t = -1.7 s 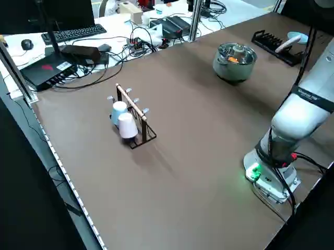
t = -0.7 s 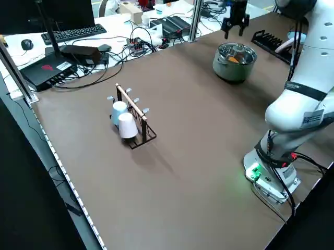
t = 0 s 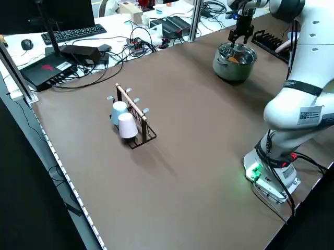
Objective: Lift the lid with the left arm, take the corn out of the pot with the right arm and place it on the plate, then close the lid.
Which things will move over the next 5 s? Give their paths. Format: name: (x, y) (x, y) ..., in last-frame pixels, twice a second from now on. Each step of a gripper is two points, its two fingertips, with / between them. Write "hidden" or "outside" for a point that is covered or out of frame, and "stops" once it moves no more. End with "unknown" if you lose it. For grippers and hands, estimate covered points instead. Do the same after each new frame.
glass pot lid: (237, 53) (237, 53) (237, 53) (237, 53) (237, 53) (236, 53) (214, 47) (193, 41) (183, 43) stops
left gripper: (232, 47)/(245, 44) (232, 48)/(244, 45) (233, 49)/(243, 46) (235, 50)/(243, 47) (236, 50)/(243, 48) (235, 49)/(241, 47) (214, 43)/(219, 41) (192, 37)/(196, 35) (182, 39)/(186, 37) stops
right gripper: outside outside outside outside outside outside outside outside (253, 29)/(262, 28) (248, 35)/(257, 35) (238, 46)/(248, 47)

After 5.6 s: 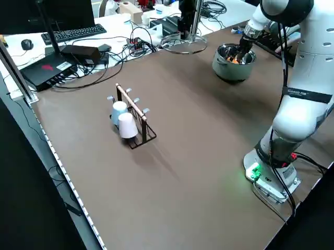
glass pot lid: (184, 43) (186, 43) (188, 42) (198, 42) (213, 42) (227, 43) (237, 48) (238, 50) stops
orange-yellow corn: (233, 61) (235, 60) (237, 59) (244, 47) (255, 28) (264, 12) hidden hidden hidden (295, 29) (297, 32)
left gripper: (183, 40)/(187, 37) (185, 39)/(189, 37) (188, 38)/(192, 36) (198, 38)/(202, 36) (213, 38)/(217, 37) (228, 40)/(231, 38) (239, 45)/(242, 43) (239, 47)/(242, 45) (238, 49)/(242, 47) (232, 45)/(237, 43) (221, 35)/(228, 33)
right gripper: (227, 58)/(237, 62) (230, 59)/(239, 60) (233, 60)/(240, 58) (240, 49)/(247, 46) (251, 30)/(257, 27) (260, 15)/(266, 12) outside outside outside (292, 29)/(298, 26) (291, 29)/(300, 27)

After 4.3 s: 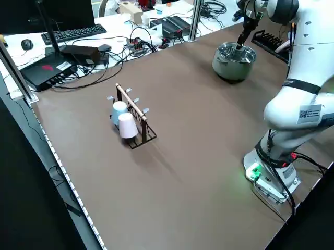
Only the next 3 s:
orange-yellow corn: (295, 27) (296, 30) (297, 33) stops
left gripper: (237, 49)/(241, 47) (226, 40)/(232, 38) (214, 30)/(223, 28) (206, 23)/(217, 21) (202, 19)/(215, 18) (199, 16)/(214, 15) (197, 14)/(213, 13)

